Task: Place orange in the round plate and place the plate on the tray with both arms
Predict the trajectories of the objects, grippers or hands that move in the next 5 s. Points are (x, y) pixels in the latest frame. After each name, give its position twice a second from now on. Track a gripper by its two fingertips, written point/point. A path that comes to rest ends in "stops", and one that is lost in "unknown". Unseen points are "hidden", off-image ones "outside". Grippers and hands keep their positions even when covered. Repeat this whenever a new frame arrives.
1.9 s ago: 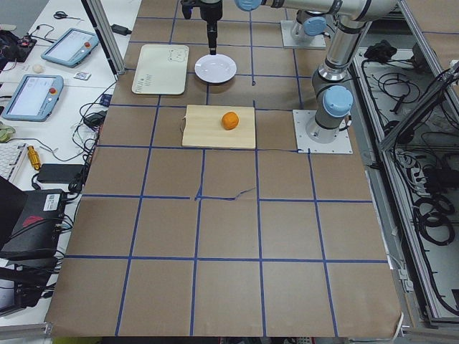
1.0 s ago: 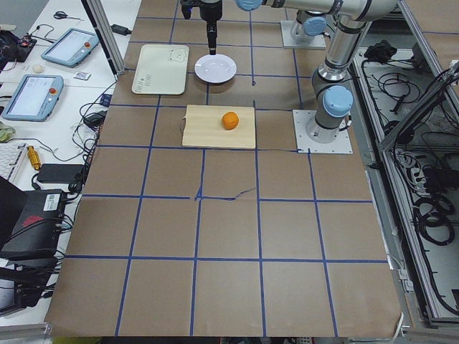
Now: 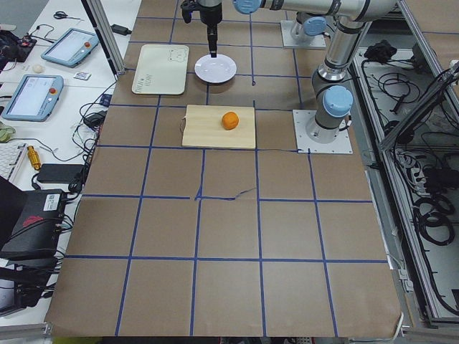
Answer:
orange: (230, 120) (230, 120) (230, 120) (229, 120) (225, 117) (221, 114) (217, 90) (215, 61) (216, 63) stops
robot's left gripper: (214, 57)/(214, 42) (224, 83)/(221, 70) (235, 113)/(227, 101) (235, 124)/(227, 112) (235, 125)/(227, 114) (228, 124)/(223, 114) (217, 93)/(214, 82) (220, 66)/(215, 56) (223, 68)/(218, 59) (217, 65)/(211, 52) (206, 54)/(203, 39)

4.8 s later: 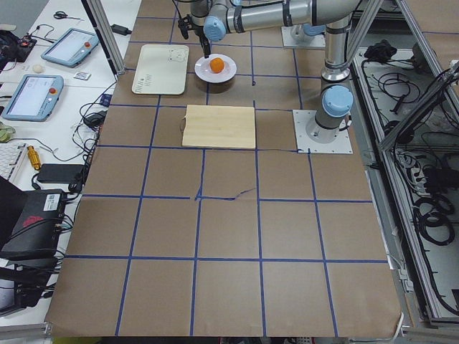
robot's left gripper: (209, 57)/(204, 43) (208, 48)/(209, 33) (214, 47)/(216, 32) stops
robot's right gripper: outside (206, 8)/(208, 4) (212, 38)/(215, 36) (215, 51)/(217, 49) (217, 57)/(219, 54) (218, 59)/(220, 56) (218, 61)/(220, 58) (218, 62)/(220, 60) stops

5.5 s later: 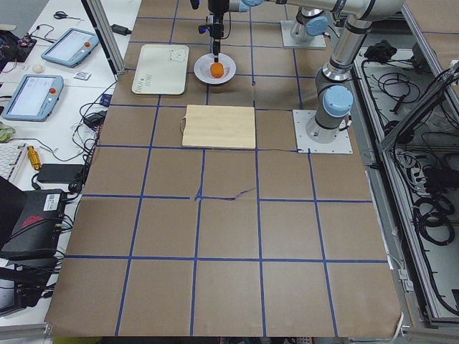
orange: (217, 70) (210, 70) (204, 70) (200, 66) (191, 62) (172, 62) (163, 63) stops
white round plate: (214, 68) (210, 66) (206, 64) (201, 59) (191, 55) (173, 56) (163, 58) (164, 62) stops
robot's right gripper: (219, 63)/(219, 62) (217, 61)/(217, 61) (209, 55)/(209, 55) (207, 52)/(208, 52) (198, 43)/(198, 43) (174, 42)/(174, 42) (170, 50)/(171, 50) (172, 51)/(173, 51) (168, 42)/(174, 41) (175, 22)/(179, 16) (197, 2)/outside

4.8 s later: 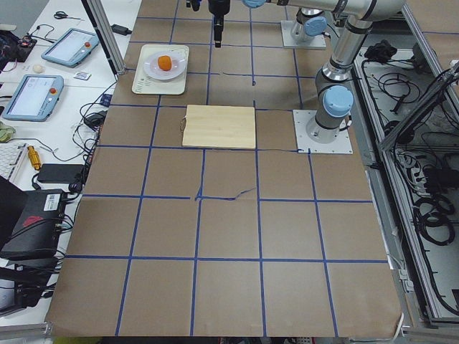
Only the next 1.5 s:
robot's right gripper: (190, 8)/(193, 0) outside outside outside

